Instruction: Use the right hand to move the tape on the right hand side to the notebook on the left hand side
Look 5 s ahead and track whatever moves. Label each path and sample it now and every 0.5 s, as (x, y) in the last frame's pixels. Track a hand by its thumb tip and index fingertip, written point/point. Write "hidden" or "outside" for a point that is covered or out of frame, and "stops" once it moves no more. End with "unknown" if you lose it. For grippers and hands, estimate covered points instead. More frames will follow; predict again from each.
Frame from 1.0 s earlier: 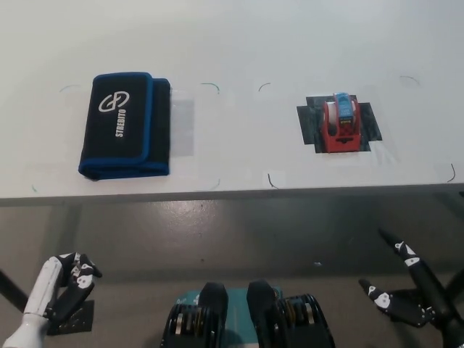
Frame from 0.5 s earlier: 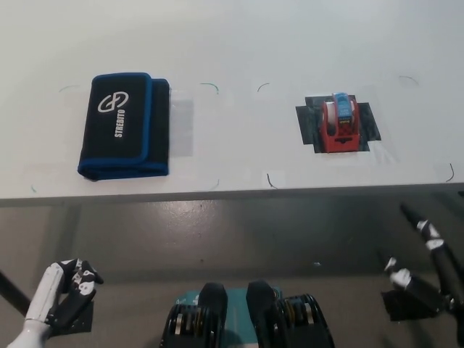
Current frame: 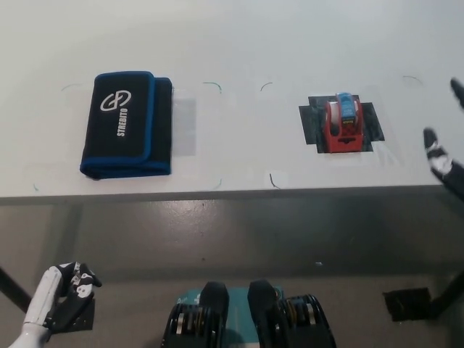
red tape dispenser: (341, 123) (341, 123) (341, 123) (341, 123) (340, 124) (324, 127) (271, 136) (237, 144) (224, 148) stops
left robot hand: (100, 285)/(83, 268) (100, 285)/(83, 268) (99, 286)/(82, 269) (98, 289)/(81, 271) (97, 288)/(80, 271) (97, 286)/(80, 270) (101, 282)/(83, 266) (106, 274)/(88, 257) (111, 269)/(92, 251) stops
right robot hand: (428, 130)/(453, 80) (422, 52)/(457, 0) (394, 44)/(420, 7) (350, 76)/(374, 46) (324, 107)/(344, 84) (305, 110)/(323, 89) (250, 121)/(268, 96) (214, 126)/(231, 101) (209, 121)/(225, 95) (234, 107)/(252, 80) (279, 136)/(306, 112)

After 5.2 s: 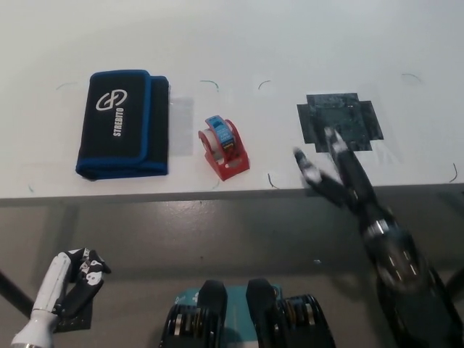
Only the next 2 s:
right robot hand: (297, 151)/(328, 129) (362, 260)/(379, 216) (356, 254)/(372, 208) (352, 256)/(368, 210) (351, 257)/(368, 210)

